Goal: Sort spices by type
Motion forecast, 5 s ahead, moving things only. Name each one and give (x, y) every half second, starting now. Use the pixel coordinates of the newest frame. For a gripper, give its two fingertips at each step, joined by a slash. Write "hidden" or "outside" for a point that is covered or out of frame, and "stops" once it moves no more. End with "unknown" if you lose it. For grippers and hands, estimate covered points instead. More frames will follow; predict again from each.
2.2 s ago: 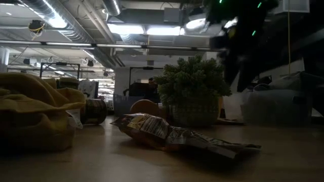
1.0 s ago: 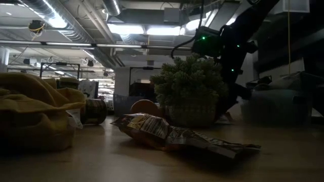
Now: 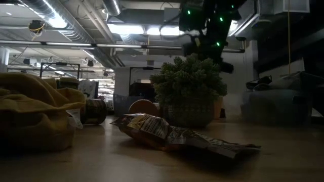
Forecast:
small orange spice packet: hidden (177, 62) (165, 52) (162, 50) (163, 50) (163, 50) (163, 51) (116, 30) hidden hidden hidden
robot's left gripper: (3, 0)/outside (108, 21)/(118, 16) (130, 35)/(141, 32) (140, 40)/(150, 38) (144, 42)/(151, 41) (148, 41)/(149, 41) (148, 43)/(148, 43) (98, 20)/(98, 20) outside outside outside
robot's right gripper: (199, 86)/(199, 86) (177, 62)/(177, 62) (162, 51)/(162, 51) (158, 44)/(158, 44) (158, 42)/(157, 43) (157, 43)/(157, 43) (162, 47)/(161, 48) (167, 51)/(164, 53) (175, 55)/(173, 58) (179, 58)/(179, 61) (180, 58)/(179, 62)

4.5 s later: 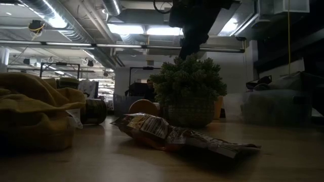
shiny orange spice packet with printed label: (181, 136) (181, 136) (181, 136) (181, 136) (181, 136) (181, 136) (181, 137) (183, 133) (196, 118) (243, 38) (195, 5)
robot's left gripper: outside outside outside outside (153, 92)/(147, 89) (169, 105)/(165, 99) (173, 122)/(166, 119) (167, 136)/(161, 138) (181, 127)/(181, 127) (230, 56)/(231, 54) outside
robot's right gripper: (179, 58)/(179, 61) (180, 58)/(179, 62) (196, 48)/(193, 52) (215, 31)/(211, 38) (214, 32)/(211, 38) (224, 25)/(220, 31) (238, 17)/(233, 24) (245, 34)/(239, 39) (250, 40)/(244, 45) (260, 42)/(253, 46) (261, 56)/(255, 60)

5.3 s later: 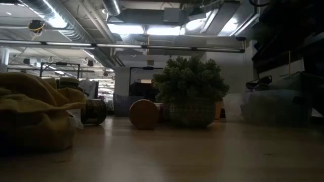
orange-brown spice jar: (144, 114) (144, 114) (144, 114) (144, 114) (144, 114) (144, 114) (144, 114) (144, 114) (143, 114) (135, 114) (135, 96)
robot's left gripper: outside outside outside outside (91, 41)/(108, 34) (104, 69)/(120, 65) (123, 87)/(139, 83) (132, 98)/(152, 91) (126, 112)/(150, 105) (130, 119)/(150, 113) (138, 107)/(150, 102)

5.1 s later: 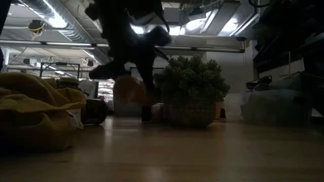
orange-brown spice jar: (135, 92) (97, 65) (60, 45) (34, 54) (23, 66) (23, 74) (18, 79) (11, 84) (4, 89) (1, 90) (1, 90)
robot's left gripper: (139, 99)/(151, 93) (118, 66)/(129, 58) (66, 47)/(76, 42) (37, 53)/(46, 49) (28, 69)/(35, 66) (33, 78)/(40, 76) (30, 82)/(38, 79) (27, 84)/(36, 81) (26, 83)/(37, 78) (29, 67)/(38, 56) (56, 46)/(63, 31)
robot's right gripper: (261, 55)/(255, 60) (261, 55)/(255, 60) (261, 55)/(255, 60) (261, 55)/(255, 60) (258, 52)/(252, 57) (254, 54)/(250, 59) (254, 54)/(250, 59) (254, 55)/(250, 59) (254, 55)/(250, 59) (254, 54)/(249, 59) (234, 17)/(229, 24)

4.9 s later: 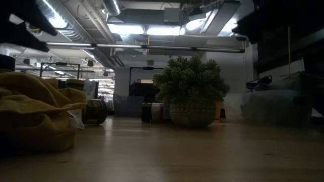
pink-labelled spice jar with black lid: (165, 113) (165, 113) (165, 113) (165, 113) (165, 113) (165, 113) (166, 113) (166, 113) (153, 106) (127, 78) (88, 42)
robot's left gripper: (50, 49)/(57, 34) (90, 35)/(98, 19) (137, 37)/(144, 24) (149, 80)/(155, 75) (147, 103)/(150, 104) (148, 110)/(151, 111) (148, 115)/(151, 117) (149, 115)/(151, 116) (142, 110)/(145, 111) (113, 78)/(115, 73) (64, 33)/(67, 22)
robot's right gripper: (237, 22)/(232, 28) (225, 33)/(221, 39) (225, 36)/(221, 42) (225, 37)/(221, 43) (225, 37)/(221, 43) (226, 39)/(222, 44) (227, 40)/(223, 46) (228, 42)/(224, 47) (228, 43)/(224, 48) stops

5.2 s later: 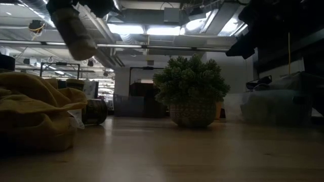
pink-labelled spice jar with black lid: (72, 29) (67, 22) (52, 25) (68, 37) (84, 49) (102, 56) (161, 35) (179, 34) (186, 34) (191, 29) (192, 29)
robot's left gripper: (56, 21)/(62, 8) (47, 9)/outside (34, 10)/outside (57, 30)/(63, 20) (79, 46)/(81, 39) (83, 47)/(90, 41) (145, 30)/(155, 16) (160, 32)/(171, 17) (168, 31)/(179, 16) (173, 27)/(183, 11) (173, 28)/(182, 10)
robot's right gripper: (231, 47)/(226, 52) (234, 52)/(230, 57) (236, 54)/(231, 59) (236, 55)/(232, 59) (240, 59)/(235, 63) (234, 52)/(230, 57) (221, 28)/(217, 34) (205, 21)/(199, 30) (200, 33)/(188, 40) (195, 39)/(187, 42) (194, 38)/(189, 41)

